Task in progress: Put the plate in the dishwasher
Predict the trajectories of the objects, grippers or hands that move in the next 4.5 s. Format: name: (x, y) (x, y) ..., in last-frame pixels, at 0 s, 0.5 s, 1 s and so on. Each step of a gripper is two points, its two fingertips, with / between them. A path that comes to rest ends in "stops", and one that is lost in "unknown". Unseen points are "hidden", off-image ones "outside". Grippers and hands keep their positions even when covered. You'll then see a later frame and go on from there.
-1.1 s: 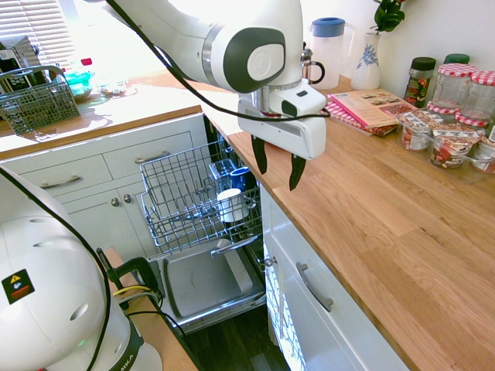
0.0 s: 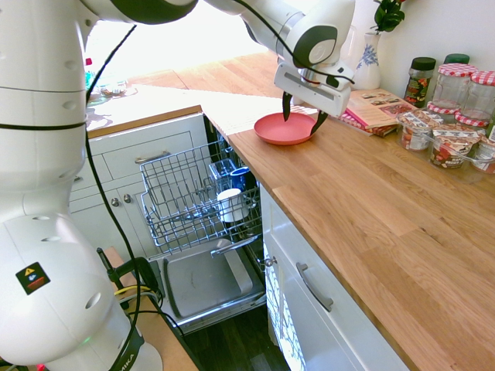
pink plate: (285, 128) (285, 128) (282, 128) (282, 127) (273, 121) (265, 115) (252, 116) (226, 138) (201, 159) (187, 171)
robot gripper: (285, 121)/(311, 135) (288, 124)/(312, 138) (288, 124)/(310, 138) (292, 126)/(310, 137) (289, 117)/(300, 125) (285, 108)/(291, 113) (273, 106)/(275, 108) (238, 123)/(241, 124) (203, 139)/(206, 139) (184, 148)/(188, 147)

